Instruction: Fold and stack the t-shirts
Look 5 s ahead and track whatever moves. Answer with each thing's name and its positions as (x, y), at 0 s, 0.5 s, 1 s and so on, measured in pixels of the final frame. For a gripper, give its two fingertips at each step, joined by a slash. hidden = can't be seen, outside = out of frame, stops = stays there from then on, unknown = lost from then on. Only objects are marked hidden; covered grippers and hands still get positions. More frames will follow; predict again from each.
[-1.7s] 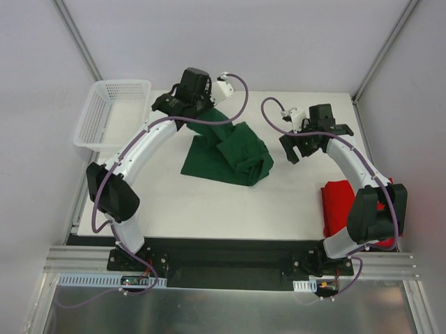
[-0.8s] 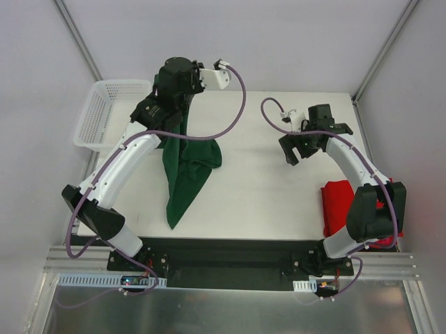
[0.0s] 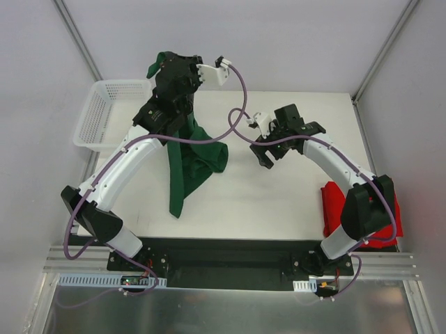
green t-shirt: (192, 150) (192, 145) (193, 150) (194, 156) (194, 156) (194, 156) (195, 156) (210, 164) (224, 171) stops
robot's left gripper: (170, 52)/(170, 52) (154, 22)/(159, 29) (134, 27)/(147, 50) (155, 103)/(167, 126) (125, 143)/(147, 153) (109, 161)/(132, 166) (116, 169)/(139, 175) (120, 168)/(141, 174) (121, 168)/(141, 174) (122, 171)/(143, 176) (124, 173)/(144, 178)
robot's right gripper: (261, 163)/(274, 147) (261, 166)/(274, 150) (259, 168)/(272, 151) (258, 167)/(271, 151) (243, 162)/(253, 147) (227, 159)/(234, 147) (226, 156)/(232, 143) (254, 173)/(254, 173) (244, 159)/(247, 149) (240, 163)/(247, 151) (239, 153)/(248, 140)

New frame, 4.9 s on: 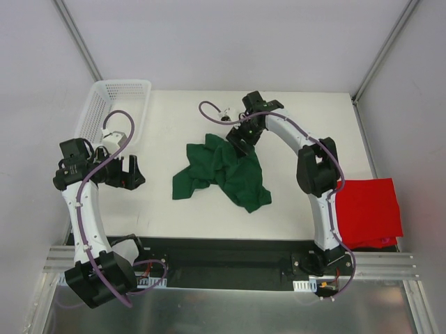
green t-shirt: (224, 171) (224, 170) (224, 170) (224, 170) (224, 170) (224, 170) (223, 169) (213, 168) stops
robot's left gripper: (124, 173)/(144, 178) (125, 175)/(145, 179) (126, 174)/(145, 178) (152, 141)/(169, 149) (195, 150)/(209, 161) (209, 146)/(222, 158) (208, 147)/(209, 147) (159, 124)/(170, 137) (163, 136)/(176, 150) (161, 152)/(172, 161) (166, 156)/(166, 156)
robot's right gripper: (239, 156)/(247, 143) (242, 154)/(252, 142) (244, 146)/(254, 136) (247, 160)/(256, 151) (268, 186)/(275, 173) (272, 187)/(280, 173) (272, 189)/(280, 176) (270, 190)/(279, 176) (265, 189)/(273, 174) (251, 191)/(256, 177) (248, 195)/(252, 181)

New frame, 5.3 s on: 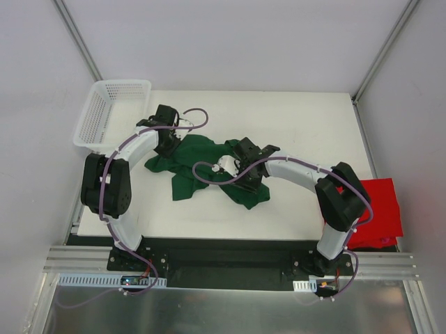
green t-shirt: (210, 168) (211, 169) (211, 169) (211, 169) (211, 169) (211, 169) (210, 168) (207, 164) (208, 155) (209, 139) (216, 125)
robot's left gripper: (167, 156)/(167, 156) (164, 150)/(165, 150) (161, 143)/(162, 143) (160, 149)/(169, 157) (164, 152)/(169, 157) (161, 153)/(169, 160) (168, 165)/(173, 169) (164, 148)/(165, 149) (152, 125)/(152, 126) (139, 105)/(140, 106) (106, 95)/(107, 96)
robot's right gripper: (248, 191)/(250, 183) (253, 179)/(253, 179) (250, 191)/(254, 177) (250, 190)/(252, 182) (250, 188)/(251, 185) (251, 188)/(251, 186) (250, 189)/(251, 187) (254, 178)/(254, 177) (268, 135)/(268, 134) (287, 109)/(288, 109) (331, 87)/(331, 86)

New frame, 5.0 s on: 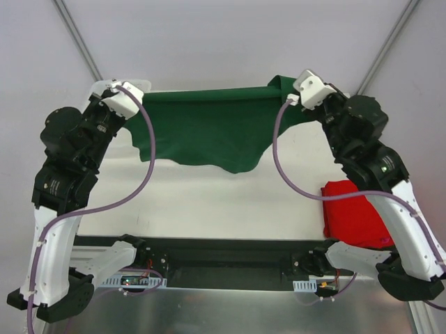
green t-shirt: (216, 125) (215, 146) (220, 124) (226, 68) (231, 131) (235, 149) stops
robot's left gripper: (106, 95)/(107, 96) (100, 102)/(101, 102) (133, 91)/(133, 91) (135, 32)/(136, 32) (134, 118)/(154, 143) (132, 111)/(154, 136) (161, 127)/(180, 141) (171, 141)/(189, 152) (170, 149)/(187, 160) (163, 147)/(182, 160) (159, 156)/(178, 169)
robot's right gripper: (331, 87)/(331, 86) (329, 99)/(329, 99) (311, 84)/(312, 84) (314, 50)/(314, 49) (299, 141)/(313, 116) (287, 129)/(306, 108) (267, 147)/(282, 135) (263, 158)/(272, 146) (255, 151)/(260, 142) (254, 153)/(258, 144) (249, 153)/(254, 142)

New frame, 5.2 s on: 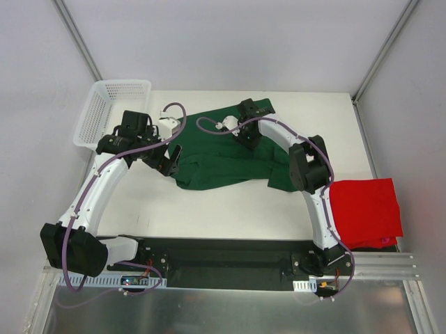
green t-shirt: (235, 150) (236, 149) (238, 147) (239, 146) (240, 142) (242, 139) (242, 143) (244, 148) stops
robot's left gripper: (159, 156)/(178, 169) (160, 158)/(178, 171) (161, 160)/(180, 172) (171, 142)/(189, 153) (181, 154)/(196, 162) (181, 151)/(197, 159) (181, 148)/(196, 156) (178, 147)/(194, 156) (144, 143)/(164, 148) (126, 154)/(150, 162) (128, 156)/(151, 165)
robot's right gripper: (251, 149)/(252, 147) (256, 143)/(256, 143) (269, 116)/(269, 116) (274, 116)/(274, 116) (281, 110)/(281, 110) (290, 104)/(290, 104) (289, 146)/(290, 145) (281, 186)/(285, 167) (245, 167)/(251, 150) (212, 161)/(217, 146) (209, 177)/(213, 162)

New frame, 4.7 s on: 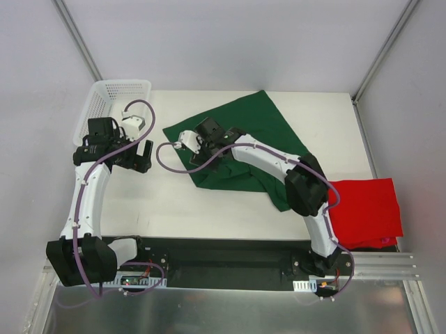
green t-shirt: (245, 149) (245, 149) (256, 142) (285, 116) (297, 116) (298, 118) (298, 118) (298, 119) (296, 124) (282, 157) (281, 157)
robot's left gripper: (127, 156)/(150, 164) (128, 156)/(151, 164) (134, 158)/(155, 166) (139, 157)/(160, 164) (150, 155)/(169, 162) (166, 128)/(185, 138) (176, 121)/(195, 131) (175, 128)/(193, 138) (174, 129)/(193, 139) (174, 128)/(193, 138) (178, 124)/(197, 135)
robot's right gripper: (209, 167)/(213, 152) (210, 170)/(210, 169) (219, 140)/(219, 139) (321, 46)/(326, 39) (290, 102)/(302, 81) (279, 156)/(291, 139) (267, 167)/(278, 153) (271, 154)/(279, 143) (267, 169)/(267, 168) (261, 174)/(261, 173) (299, 156)/(304, 147)

